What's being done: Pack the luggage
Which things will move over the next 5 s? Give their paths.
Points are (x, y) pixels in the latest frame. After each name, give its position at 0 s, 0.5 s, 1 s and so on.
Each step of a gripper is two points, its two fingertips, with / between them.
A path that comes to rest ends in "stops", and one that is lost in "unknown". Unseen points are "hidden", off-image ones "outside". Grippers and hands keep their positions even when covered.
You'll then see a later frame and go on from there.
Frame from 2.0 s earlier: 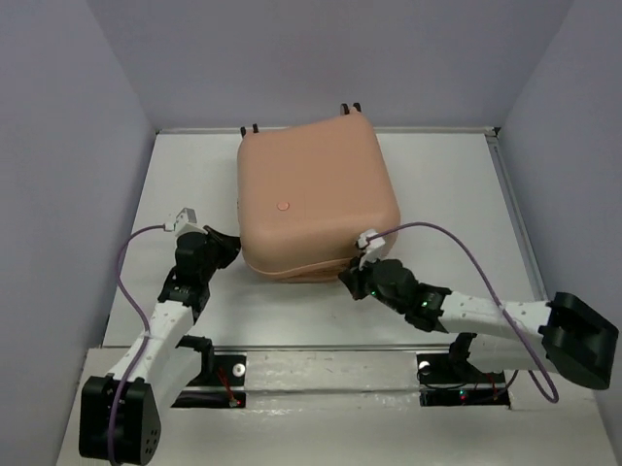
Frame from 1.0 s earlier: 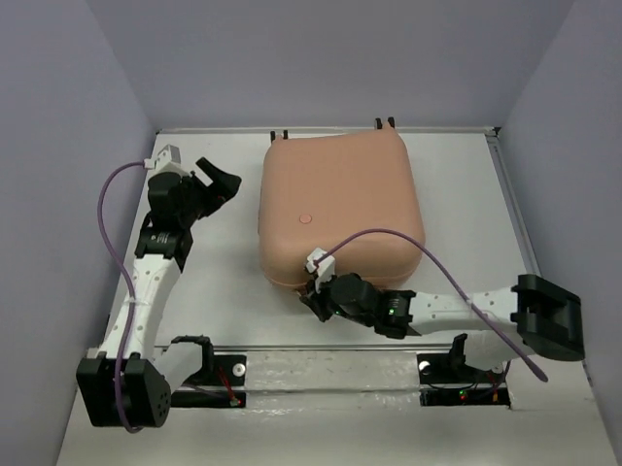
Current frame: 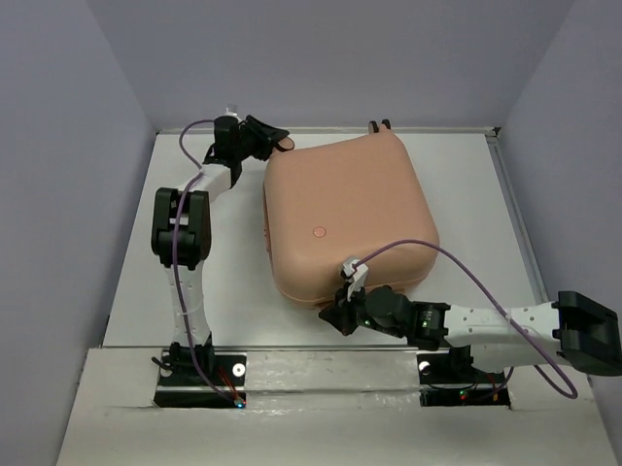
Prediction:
peach hard-shell suitcase: (348, 217) (294, 200) (279, 198) (278, 205) (276, 200) (275, 195) (275, 195) (277, 190) (284, 182) stops
robot's left gripper: (284, 143)/(288, 134) (201, 164)/(202, 151) (169, 192)/(171, 179) (170, 193)/(183, 168) (228, 233)/(228, 233) (272, 275)/(272, 275) (272, 276)/(272, 276) (282, 268)/(282, 268) (295, 263)/(297, 262) (175, 185)/(200, 167) (175, 185)/(188, 160)
robot's right gripper: (318, 316)/(319, 315) (327, 286)/(328, 285) (325, 297)/(325, 297) (319, 297)/(319, 296) (327, 252)/(328, 252) (328, 271)/(339, 262) (320, 272)/(325, 268) (313, 284)/(315, 282) (296, 273)/(298, 271) (293, 274)/(294, 274) (293, 276)/(294, 275)

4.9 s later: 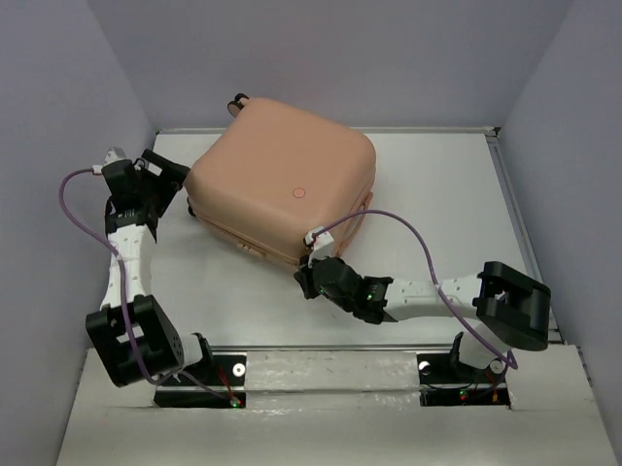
peach hard-shell suitcase: (283, 182) (285, 183) (287, 184) (314, 180) (349, 172) (359, 170) (361, 171) stops
robot's left gripper: (172, 192)/(188, 168) (181, 174)/(189, 152) (180, 179)/(185, 163) (232, 224)/(238, 211) (335, 248)/(339, 246) (347, 245)/(361, 246) (227, 146)/(254, 141) (253, 143)/(278, 150) (253, 143)/(275, 151) (249, 170)/(275, 179) (254, 174)/(271, 180)
robot's right gripper: (292, 275)/(293, 274) (295, 276)/(296, 275) (302, 272)/(303, 272) (263, 270)/(264, 270) (335, 263)/(336, 262) (340, 251)/(341, 251) (345, 260)/(345, 260) (342, 263)/(343, 262) stops

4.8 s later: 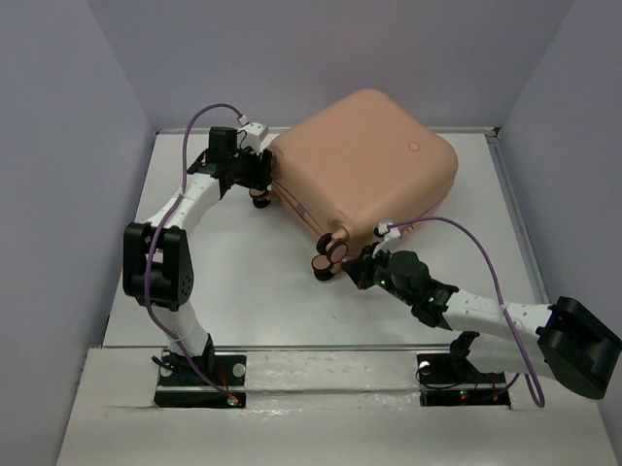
peach hard-shell suitcase: (360, 175) (361, 175) (359, 176) (339, 175) (334, 172) (334, 175) (334, 178) (338, 176) (348, 174) stops
robot's left gripper: (255, 174)/(272, 180) (254, 184)/(272, 189) (276, 224)/(294, 228) (323, 244)/(323, 244) (308, 239)/(326, 248) (341, 235)/(351, 239) (414, 222)/(414, 222) (318, 233)/(338, 240) (364, 240)/(385, 247) (407, 216)/(423, 220) (384, 224)/(403, 230)
robot's right gripper: (339, 265)/(339, 264) (349, 265)/(350, 265) (392, 255)/(393, 255) (341, 257)/(342, 256) (336, 250)/(337, 249) (340, 259)/(341, 258) (342, 262)/(343, 262) (350, 259)/(351, 259) (382, 245)/(382, 245) (389, 250)/(390, 250) (376, 254)/(377, 254)

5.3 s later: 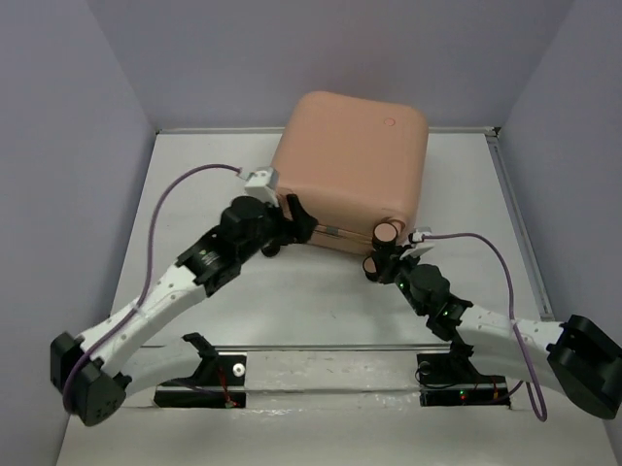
peach hard-shell suitcase: (347, 175) (347, 175) (347, 175) (347, 175) (347, 175) (347, 172) (344, 178) (350, 185) (365, 177) (369, 166) (365, 170)
robot's left gripper: (290, 220)/(317, 221) (244, 222)/(273, 221) (244, 219)/(272, 218) (253, 213)/(280, 213) (267, 219)/(286, 219) (267, 214)/(282, 213) (270, 230)/(285, 227) (304, 255)/(316, 253) (362, 248)/(373, 243) (351, 226)/(362, 219) (325, 233)/(335, 226)
robot's right gripper: (371, 251)/(372, 251) (369, 252)/(370, 251) (369, 252)/(369, 251) (368, 252)/(369, 252) (366, 252)/(367, 252) (349, 247)/(350, 247) (269, 241)/(270, 240) (305, 267)/(306, 266) (342, 264)/(343, 264) (316, 240)/(317, 240) (313, 276)/(334, 269)

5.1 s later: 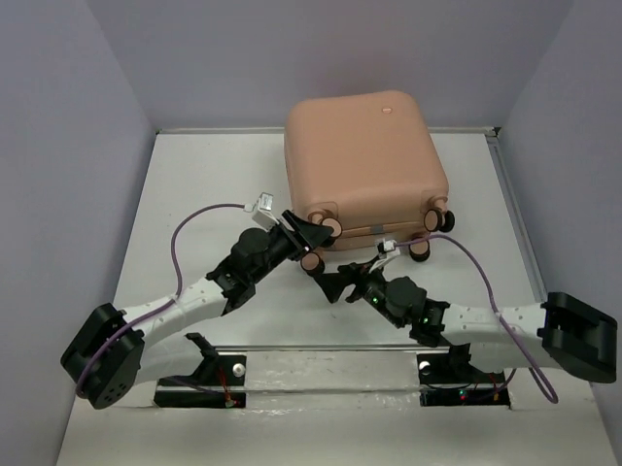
robot's left gripper: (323, 233)/(332, 226) (325, 232)/(335, 224) (307, 230)/(319, 221) (285, 240)/(294, 239) (296, 228)/(306, 229) (307, 223)/(309, 223) (290, 232)/(301, 233) (299, 226)/(308, 228) (280, 215)/(280, 215) (302, 249)/(310, 252) (308, 236)/(321, 240)
robot's right gripper: (315, 273)/(338, 265) (309, 241)/(339, 230) (307, 225)/(326, 220) (307, 226)/(326, 221) (304, 228)/(323, 221) (307, 225)/(326, 219) (307, 225)/(326, 218) (307, 225)/(326, 218) (315, 232)/(334, 226) (318, 237)/(337, 230) (318, 237)/(336, 230)

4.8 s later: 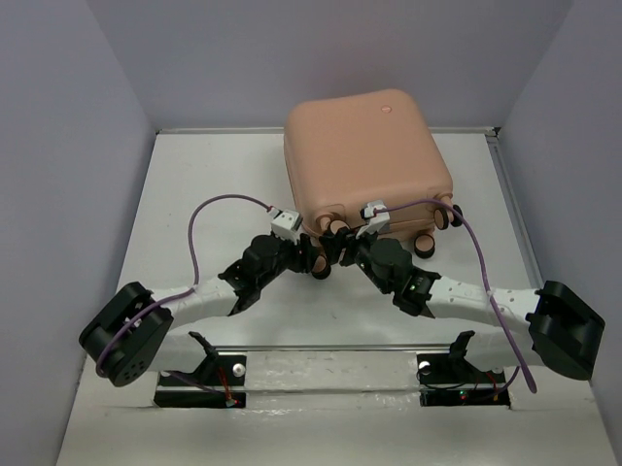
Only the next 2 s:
peach hard-shell suitcase: (366, 172) (366, 172) (365, 175) (364, 180) (356, 186)
robot's left gripper: (306, 242)/(320, 248) (314, 238)/(314, 238) (304, 237)/(304, 237) (253, 212)/(253, 212) (224, 201)/(251, 192)
robot's right gripper: (318, 237)/(337, 230) (317, 236)/(335, 230) (318, 242)/(336, 235) (331, 250)/(349, 243) (289, 253)/(307, 244)

